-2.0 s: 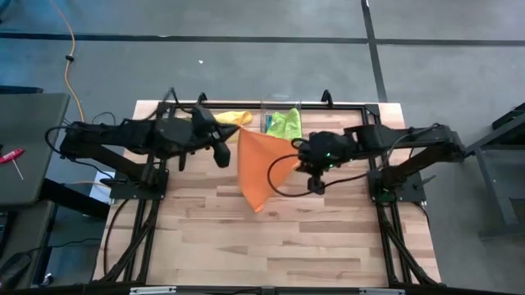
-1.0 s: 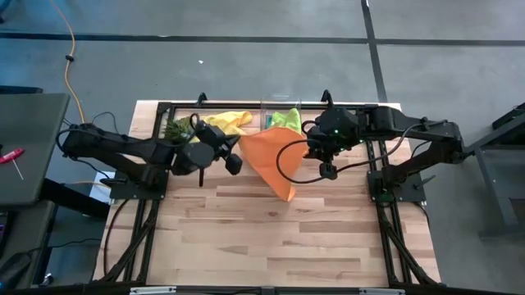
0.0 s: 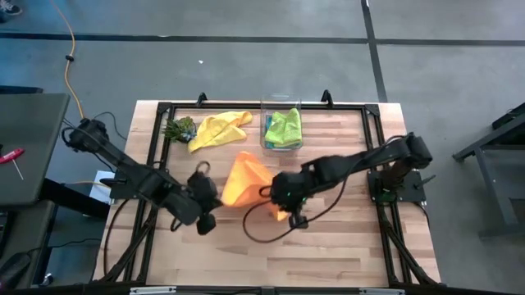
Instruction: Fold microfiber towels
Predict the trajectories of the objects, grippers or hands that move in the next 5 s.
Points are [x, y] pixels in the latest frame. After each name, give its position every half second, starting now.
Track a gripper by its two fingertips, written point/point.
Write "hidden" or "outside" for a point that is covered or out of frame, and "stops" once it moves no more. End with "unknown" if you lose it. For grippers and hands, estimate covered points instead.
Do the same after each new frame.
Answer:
orange microfiber towel: [253, 186] [249, 203] [248, 210] [247, 216] [247, 220] [247, 221] [247, 221] [247, 221] [251, 217] [255, 213] [255, 213]
robot's left gripper: [223, 203]/[223, 203] [209, 245]/[209, 245] [205, 256]/[205, 256] [208, 251]/[207, 257] [191, 242]/[188, 253] [208, 241]/[207, 251] [224, 203]/[225, 212] [237, 207]/[240, 215] [240, 209]/[242, 217] [234, 200]/[236, 209] [203, 232]/[198, 242]
robot's right gripper: [281, 210]/[281, 210] [268, 245]/[268, 245] [274, 264]/[274, 264] [277, 277]/[277, 272] [288, 276]/[287, 264] [304, 229]/[305, 219] [290, 193]/[290, 193] [287, 194]/[287, 194] [297, 176]/[297, 176] [299, 167]/[299, 167] [294, 217]/[294, 217]

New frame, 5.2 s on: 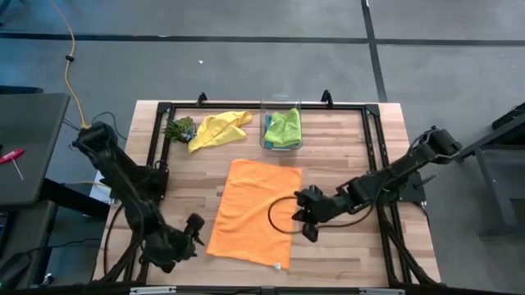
robot's left gripper: [204, 245]/[198, 254] [212, 246]/[206, 254] [212, 246]/[206, 254] [215, 245]/[210, 252] [215, 246]/[211, 251] [214, 247]/[211, 250] [213, 253]/[213, 253] [211, 256]/[211, 256] stops
robot's right gripper: [293, 219]/[293, 219] [292, 217]/[292, 217] [292, 216]/[292, 216] [292, 214]/[292, 214] [290, 209]/[290, 209] [290, 209]/[290, 209] [290, 209]/[290, 209] [300, 235]/[300, 232] [295, 275]/[292, 264] [290, 275]/[287, 266] [291, 267]/[290, 267]

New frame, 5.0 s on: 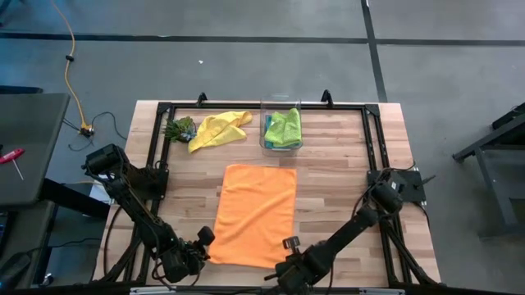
orange microfiber towel: [255, 216] [246, 222] [252, 223] [254, 215] [254, 211] [254, 209] stops
robot's left gripper: [209, 259]/[209, 259] [198, 270]/[198, 270] [207, 255]/[207, 255] [217, 225]/[217, 225] [226, 201]/[226, 201] [225, 189]/[225, 189] [220, 188]/[220, 188] [220, 187]/[220, 187] [217, 185]/[217, 185] [217, 182]/[217, 182] [214, 175]/[216, 181]
robot's right gripper: [291, 267]/[290, 267] [295, 268]/[295, 268] [292, 248]/[292, 248] [297, 219]/[297, 219] [296, 203]/[296, 203] [295, 192]/[295, 192] [295, 190]/[295, 190] [296, 188]/[296, 188] [296, 187]/[296, 187] [296, 187]/[296, 187] [298, 185]/[302, 178]

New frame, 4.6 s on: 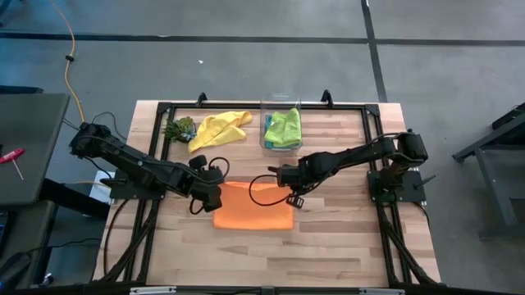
orange microfiber towel: [254, 206] [254, 206] [254, 206] [254, 205] [254, 204] [254, 203] [254, 203] [254, 203] [254, 203] [267, 200] [287, 195]
robot's left gripper: [217, 181]/[218, 182] [211, 174]/[213, 180] [221, 202]/[221, 208] [217, 200]/[217, 200] [222, 189]/[222, 189] [219, 197]/[219, 197] [210, 198]/[210, 198] stops
robot's right gripper: [296, 187]/[296, 186] [300, 185]/[303, 177] [313, 196]/[317, 189] [309, 194]/[309, 194] [308, 193]/[308, 193] [299, 208]/[300, 208] [294, 205]/[303, 202] [283, 210]/[293, 208] [285, 207]/[293, 207] [294, 205]/[294, 205] [313, 194]/[313, 194]

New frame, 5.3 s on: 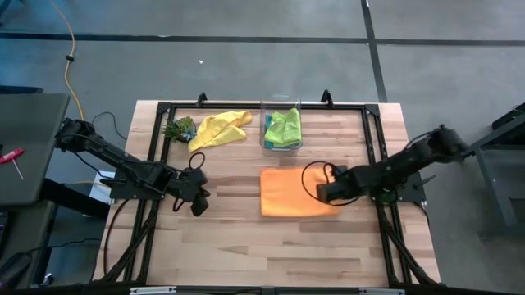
orange microfiber towel: [299, 192] [294, 192] [285, 192] [279, 190] stops
robot's left gripper: [209, 195]/[209, 195] [212, 194]/[212, 194] [213, 193]/[213, 193] [214, 191]/[214, 191] [216, 189]/[216, 189] [216, 189]/[216, 189] [216, 189]/[216, 189] [216, 189]/[216, 189] [216, 190]/[216, 190] [218, 195]/[218, 195] [222, 199]/[222, 199]
robot's right gripper: [333, 193]/[333, 193] [315, 189]/[315, 189] [292, 191]/[292, 191] [283, 187]/[283, 187] [279, 186]/[279, 186] [276, 193]/[276, 193] [275, 192]/[275, 192] [264, 187]/[270, 187] [307, 189]/[316, 186] [317, 192]/[327, 187] [311, 182]/[318, 182]

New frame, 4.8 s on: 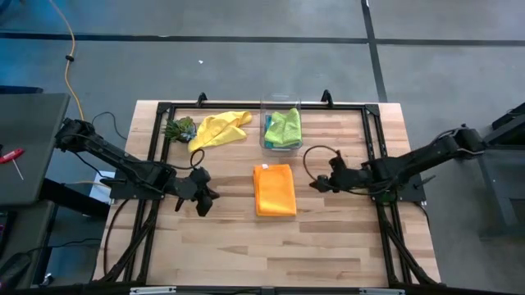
orange microfiber towel: [275, 190] [275, 190] [275, 190] [275, 190] [275, 190] [276, 190] [283, 189] [301, 184] [303, 154] [303, 129] [294, 127]
robot's left gripper: [219, 197]/[219, 197] [229, 196]/[229, 196] [231, 189]/[231, 189] [225, 179]/[225, 179] [223, 183]/[223, 183] stops
robot's right gripper: [309, 186]/[317, 185] [312, 187]/[319, 185] [307, 186]/[319, 187] [293, 188]/[307, 189] [281, 191]/[296, 191] [281, 191]/[293, 192] [295, 188]/[295, 188] [311, 180]/[311, 180] [317, 163]/[317, 163] [301, 115]/[301, 115] [286, 113]/[286, 113]

